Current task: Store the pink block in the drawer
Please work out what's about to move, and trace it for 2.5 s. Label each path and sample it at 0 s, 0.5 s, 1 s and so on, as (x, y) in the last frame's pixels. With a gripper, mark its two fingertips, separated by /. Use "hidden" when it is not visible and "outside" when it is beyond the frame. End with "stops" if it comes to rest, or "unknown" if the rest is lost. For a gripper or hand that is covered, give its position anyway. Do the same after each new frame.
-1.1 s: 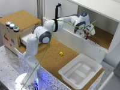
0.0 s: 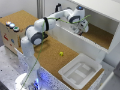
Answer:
pink block: (79, 34) (66, 34) (51, 32) (39, 31) (33, 31) (30, 33)
gripper: (82, 31)/(80, 29) (69, 32)/(67, 31) (54, 29)/(51, 29) (42, 28)/(39, 27) (35, 28)/(32, 28) (32, 30)/(30, 31)

